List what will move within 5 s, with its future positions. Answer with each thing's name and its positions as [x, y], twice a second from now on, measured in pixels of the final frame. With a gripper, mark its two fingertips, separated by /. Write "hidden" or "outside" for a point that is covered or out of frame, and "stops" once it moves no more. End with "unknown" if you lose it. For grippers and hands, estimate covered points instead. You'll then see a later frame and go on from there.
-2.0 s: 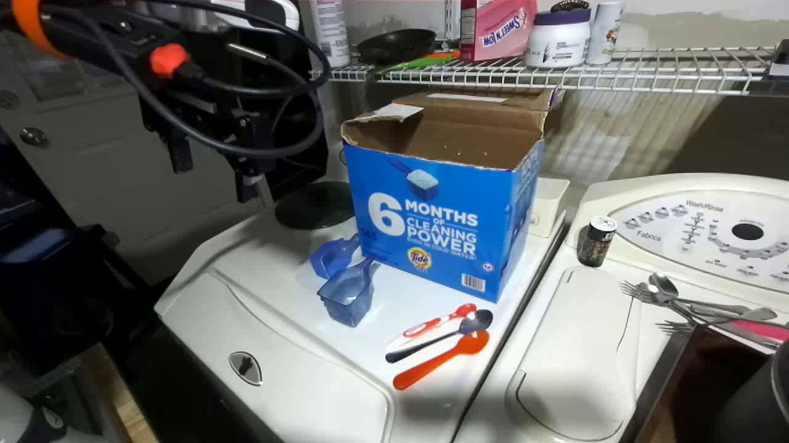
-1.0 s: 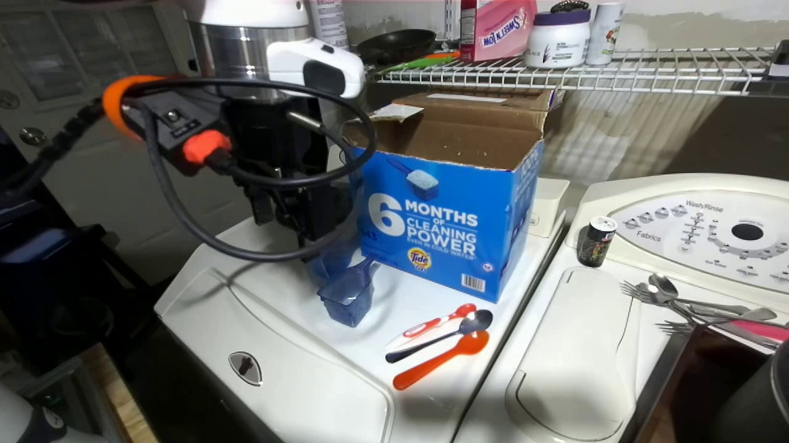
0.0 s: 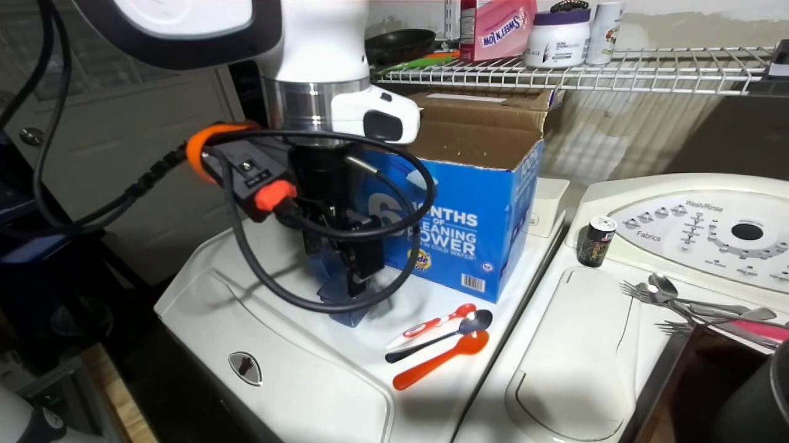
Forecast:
gripper: [356, 293]/[316, 256] [407, 317]/[367, 279] [427, 324]/[393, 283] [433, 333]/[402, 292] [436, 336]/[407, 299] [428, 334]/[413, 316] [435, 341]/[412, 313] [435, 343]/[417, 320] [448, 344]/[415, 305] [452, 328]/[419, 292] [440, 329]/[410, 295]

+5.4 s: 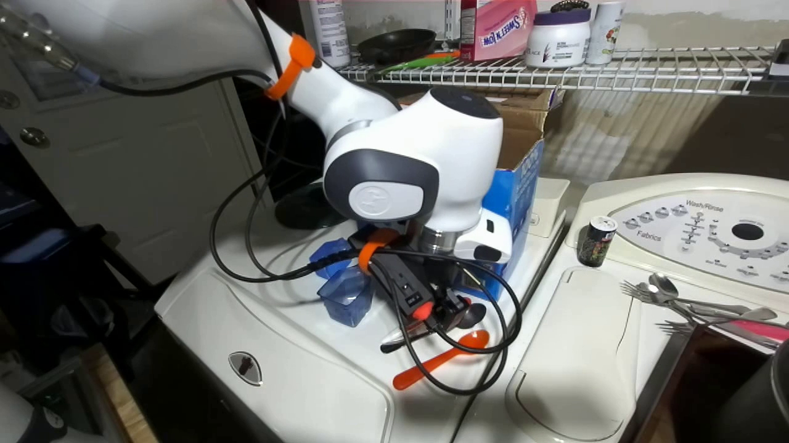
red and white plastic spoon: [427, 321] [426, 315] [428, 305] [424, 293] [399, 269] [384, 220] [397, 175] [454, 134] [498, 107] [505, 115] [513, 124]
gripper: [433, 330]/[412, 304] [425, 323]/[420, 316] [428, 323]/[423, 316] [430, 298]/[424, 292] [402, 278]/[395, 272] [391, 232]/[381, 230] [439, 166]/[423, 170] [509, 106]/[491, 114] [518, 101]/[501, 110] [523, 102]/[510, 110] [527, 127]/[517, 133]

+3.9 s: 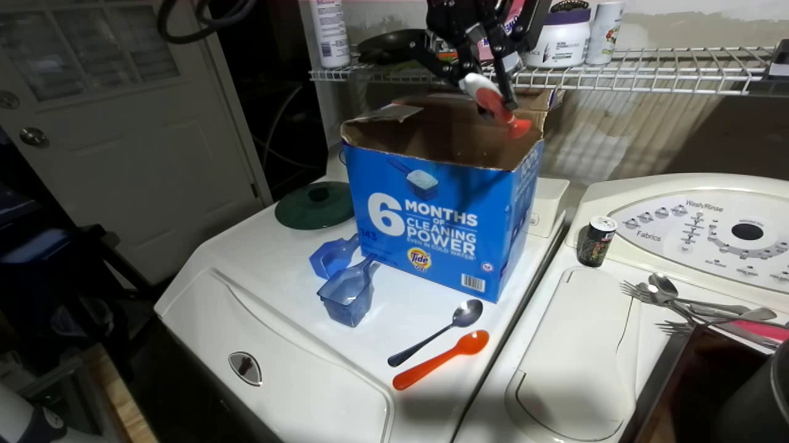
red and white plastic spoon: [496, 105] [503, 113] [511, 121] [517, 130] [504, 138] [492, 147] [491, 161] [491, 170] hidden hidden hidden
gripper: [512, 103]/[494, 111] [525, 97]/[511, 106] [525, 122]/[515, 129] [517, 128]/[509, 134] [491, 141]/[484, 145] [486, 153]/[481, 157] [482, 176]/[477, 178] [479, 177]/[474, 180] [472, 182]/[467, 185] [468, 185]/[464, 188] [467, 187]/[462, 190]

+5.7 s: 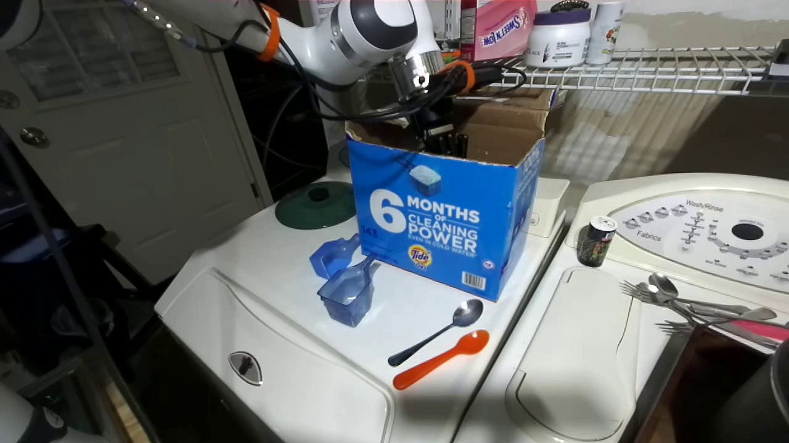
gripper: [459, 194]/[453, 197] [453, 198]/[448, 201] [450, 200]/[446, 202] [447, 201]/[442, 204] [442, 203]/[437, 206] [438, 204]/[433, 207] [438, 204]/[433, 207] [435, 203]/[431, 206] [429, 201]/[425, 203] [424, 198]/[420, 200] [423, 197]/[419, 199]

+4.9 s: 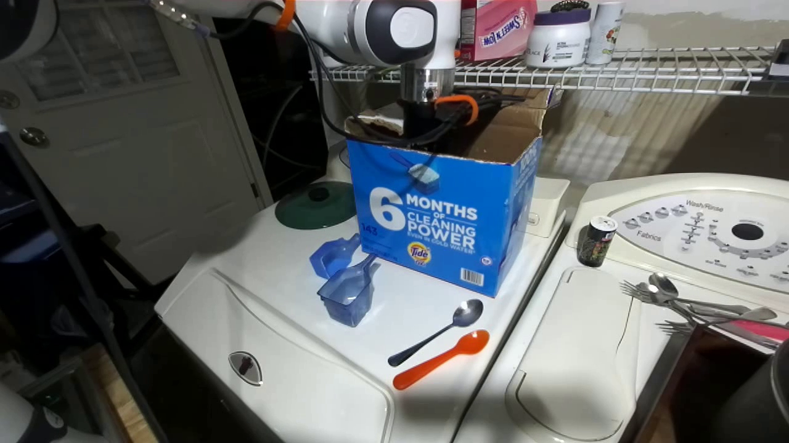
red and white plastic spoon: hidden hidden hidden hidden hidden [455, 148] [457, 145] [450, 142] [431, 135] [402, 141] [380, 169]
gripper: [423, 197]/[419, 199] [423, 196]/[419, 199] [427, 196]/[422, 199] [434, 192]/[429, 194] [441, 172]/[436, 175] [453, 150]/[448, 155] [460, 142]/[454, 147] [451, 144]/[445, 148] [437, 131]/[430, 135] [403, 141]/[394, 143] [380, 169]/[371, 170]

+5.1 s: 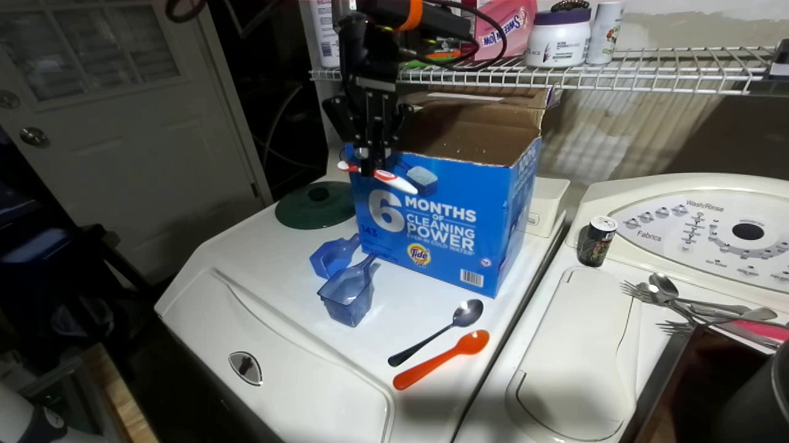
red and white plastic spoon: [377, 176] [383, 191] [376, 196] [367, 206] [360, 226] [357, 245] [356, 243] [355, 241] [354, 240] [357, 240] [364, 236]
gripper: [380, 177]/[371, 177] [384, 193]/[376, 194] [385, 190]/[378, 192] [369, 204]/[361, 208] [362, 225]/[353, 229] [361, 244]/[352, 248] [363, 243]/[354, 248] [361, 240]/[351, 244] [356, 239]/[346, 244] [360, 240]/[349, 245] [367, 237]/[357, 242]

